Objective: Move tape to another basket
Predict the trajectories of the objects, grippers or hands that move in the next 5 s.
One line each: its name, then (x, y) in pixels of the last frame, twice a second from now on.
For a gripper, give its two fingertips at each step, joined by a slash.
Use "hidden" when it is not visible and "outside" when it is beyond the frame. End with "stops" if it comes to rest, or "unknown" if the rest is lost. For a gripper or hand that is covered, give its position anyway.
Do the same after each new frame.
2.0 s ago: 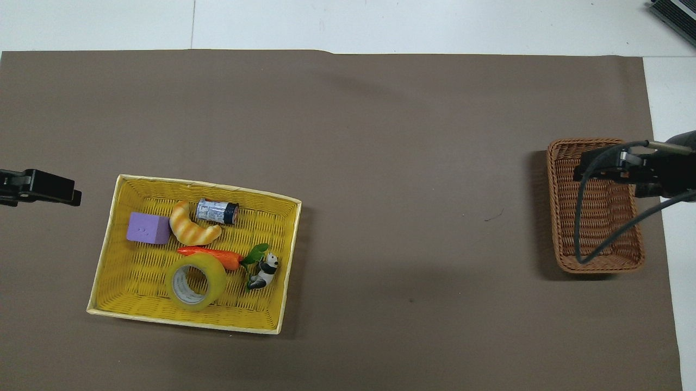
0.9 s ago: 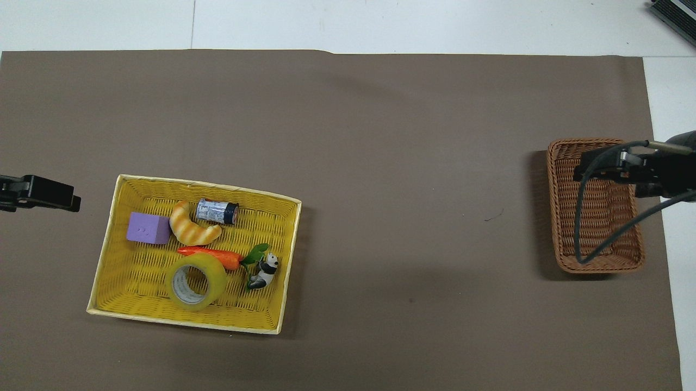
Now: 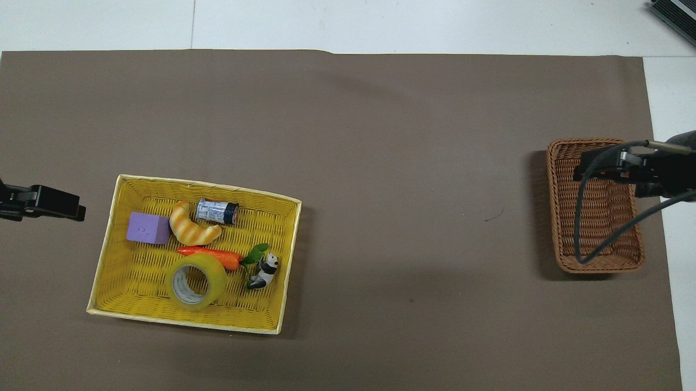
yellow tape roll: (196, 281) (196, 281) (196, 281) (197, 281) (201, 281) (207, 277) (214, 271) (242, 256) (317, 275) (361, 292) (371, 302)
robot's left gripper: (80, 213)/(22, 214) (96, 225)/(41, 226) (145, 248)/(97, 246) (183, 279)/(141, 276) (205, 280)/(175, 279) (201, 274)/(193, 274) (199, 265)/(190, 266) (238, 257)/(228, 259) (317, 282)/(306, 285) (355, 294)/(344, 296) (353, 305)/(342, 305)

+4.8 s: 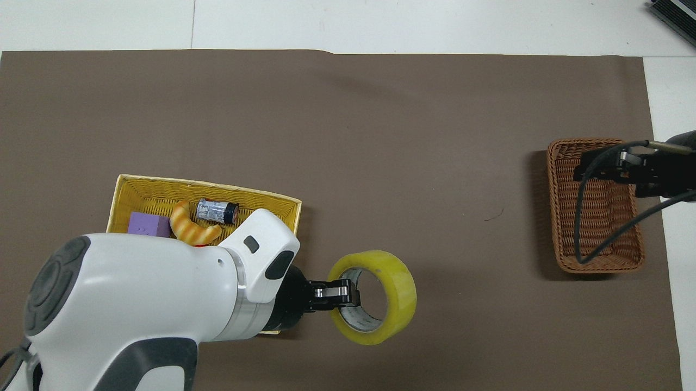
yellow tape roll: (371, 298) (370, 311) (375, 309) (394, 299) (413, 294) (425, 287) (439, 286) (445, 294) (446, 293) (446, 283) (444, 275)
robot's left gripper: (354, 304)/(342, 303) (355, 307)/(343, 306) (360, 303)/(348, 303) (379, 291)/(367, 290) (408, 282)/(396, 281) (417, 279)/(405, 279) (435, 286)/(423, 288) (430, 295)/(418, 296) (432, 291)/(419, 294) (433, 280)/(422, 284) (434, 287)/(424, 295)
robot's right gripper: (638, 190)/(580, 174) (638, 186)/(580, 187) (581, 210)/(534, 217) (512, 259)/(474, 242) (488, 262)/(451, 230) (482, 267)/(438, 243) (483, 263)/(439, 244) (478, 264)/(440, 231) (476, 270)/(431, 247) stops

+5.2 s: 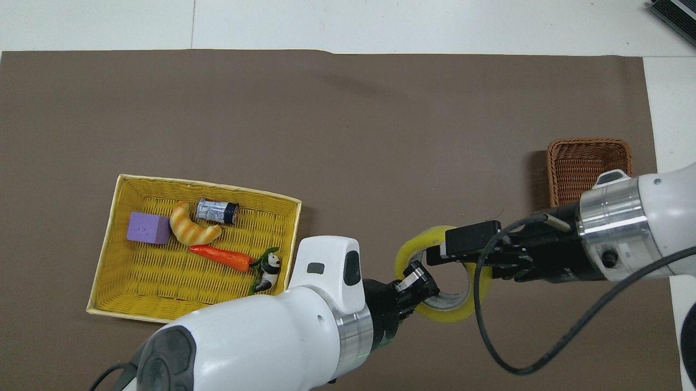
yellow tape roll: (443, 274) (435, 267) (435, 264) (438, 260) (497, 239) (573, 224) (606, 223) (602, 211) (596, 206) (604, 210) (606, 212)
robot's left gripper: (436, 286)/(426, 296) (423, 279)/(415, 290) (428, 278)/(419, 290) (437, 259)/(405, 303) (338, 242)/(295, 284) (231, 238)/(179, 252) (143, 226)/(87, 229) (77, 223)/(19, 223) (67, 223)/(6, 222) stops
robot's right gripper: (471, 271)/(430, 254) (475, 270)/(439, 265) (471, 269)/(445, 266) (469, 266)/(454, 264) (513, 248)/(499, 246) (589, 224)/(577, 223) (626, 221)/(615, 221) (623, 207)/(612, 208) (613, 201)/(602, 203) (625, 206)/(615, 207) (626, 210)/(614, 212)

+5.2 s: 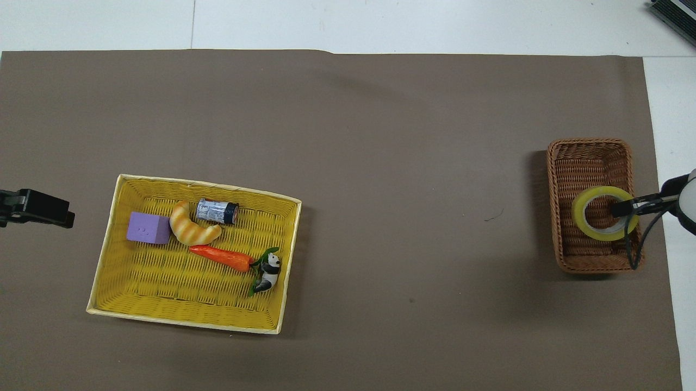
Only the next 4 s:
yellow tape roll: (605, 213) (596, 203) (597, 203) (585, 212) (589, 239) stops
robot's right gripper: (628, 209)/(613, 211) (628, 200)/(603, 202) (627, 187)/(590, 191) (571, 179)/(530, 175) (576, 184)/(526, 175) (669, 201)/(606, 188) (688, 202)/(623, 194) outside/(631, 196) outside/(633, 198)

